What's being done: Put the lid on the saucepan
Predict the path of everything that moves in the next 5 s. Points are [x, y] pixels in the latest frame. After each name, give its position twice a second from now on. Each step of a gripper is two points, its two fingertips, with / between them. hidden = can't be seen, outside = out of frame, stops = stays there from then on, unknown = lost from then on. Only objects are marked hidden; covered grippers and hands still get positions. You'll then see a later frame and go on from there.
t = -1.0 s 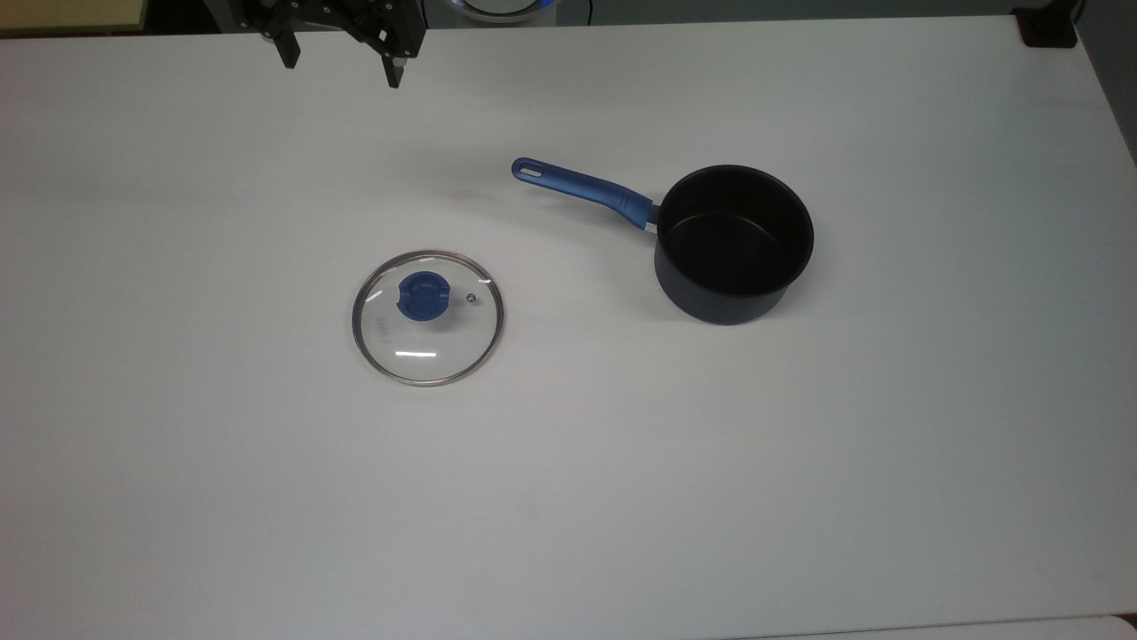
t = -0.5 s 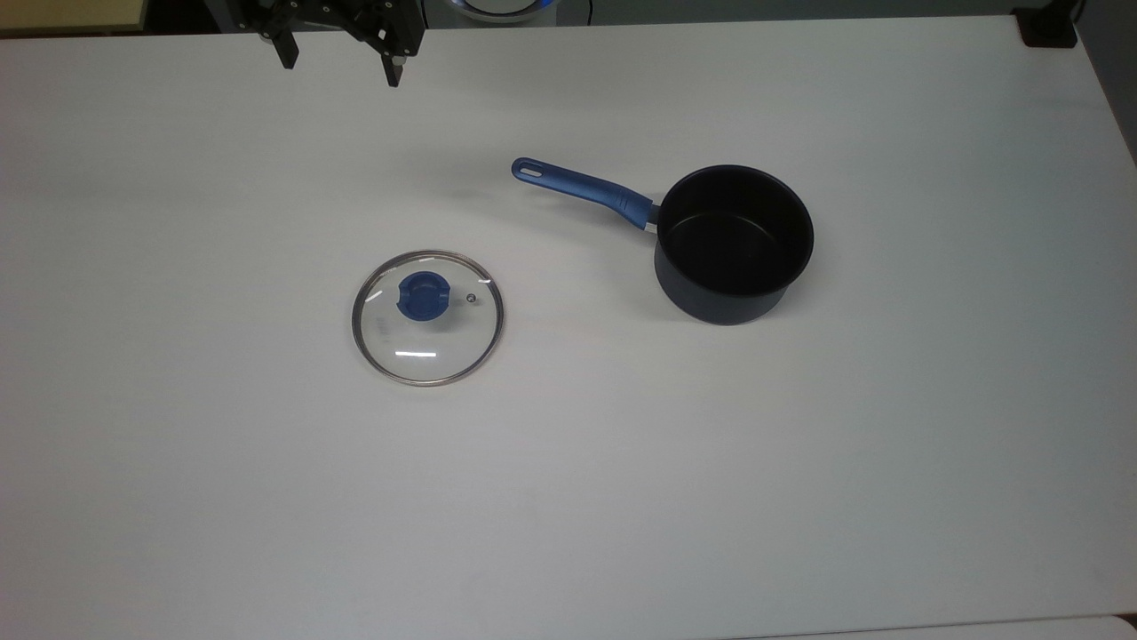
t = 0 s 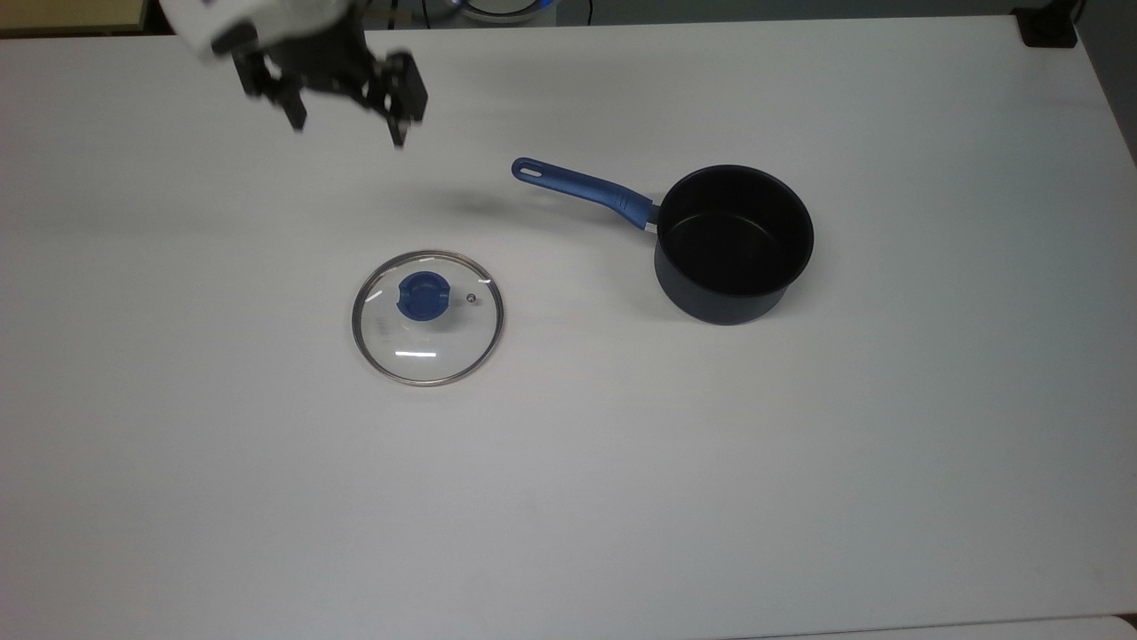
glass lid with blue knob: [428, 316] [428, 316] [428, 316] [428, 316] [428, 316] [428, 316] [418, 309] [405, 286] [499, 269] [631, 249] [711, 230]
robot gripper: [298, 130]/[400, 146] [350, 236]/[441, 248] [377, 289]/[461, 296] [384, 302]/[460, 308] [390, 308]/[458, 311] [395, 310]/[454, 312] [384, 301]/[444, 304] [368, 276]/[432, 280] [465, 260]/[530, 260] [603, 243]/[669, 237] [687, 223]/[751, 216]

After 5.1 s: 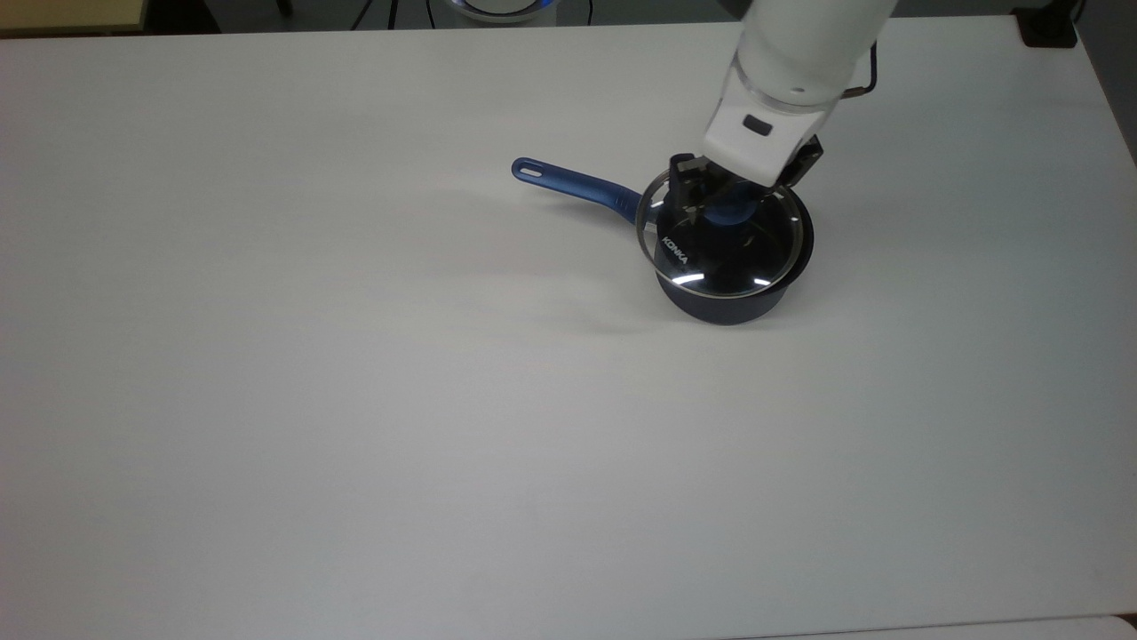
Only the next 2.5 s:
robot gripper: [696, 220]/[760, 213] [708, 223]/[769, 218] [718, 220]/[777, 214] [718, 218]/[783, 211] [697, 214]/[785, 207] [668, 201]/[767, 192]

